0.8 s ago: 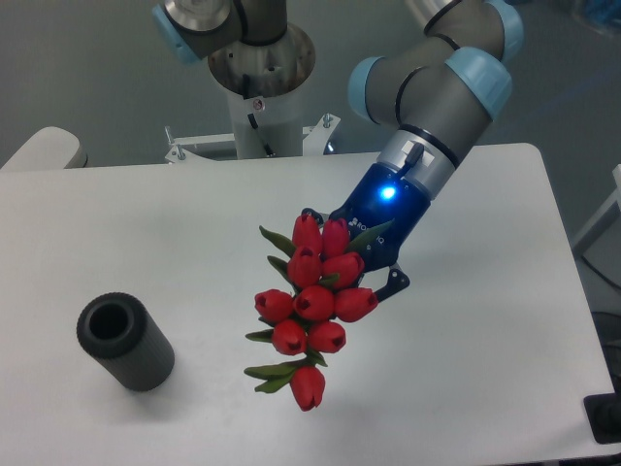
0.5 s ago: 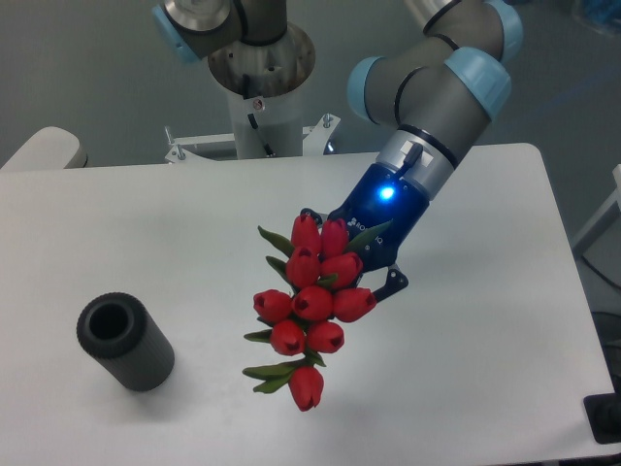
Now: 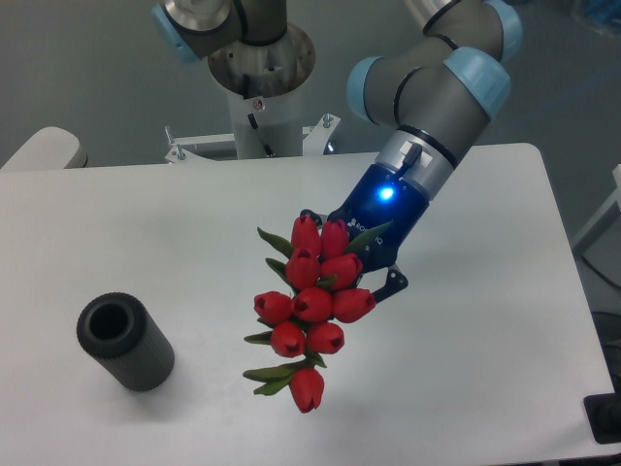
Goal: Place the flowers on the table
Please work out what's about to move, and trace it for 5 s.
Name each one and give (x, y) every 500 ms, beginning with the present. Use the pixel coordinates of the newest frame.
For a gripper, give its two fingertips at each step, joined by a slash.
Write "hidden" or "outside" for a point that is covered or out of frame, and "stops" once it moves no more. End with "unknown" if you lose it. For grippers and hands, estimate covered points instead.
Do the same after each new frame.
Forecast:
bouquet of red tulips: (311, 307) (313, 309) (306, 310) (312, 306) (310, 295) (304, 283) (294, 277) (290, 280) (288, 278) stops
gripper: (318, 329)/(291, 309) (322, 329)/(296, 310) (323, 331)/(298, 316) (336, 312)/(317, 300) (335, 299)/(320, 287) (316, 287)/(303, 275) (306, 287)/(295, 273) (303, 293)/(287, 271) (321, 305)/(293, 271) (351, 299)/(316, 261) (376, 301)/(335, 257)

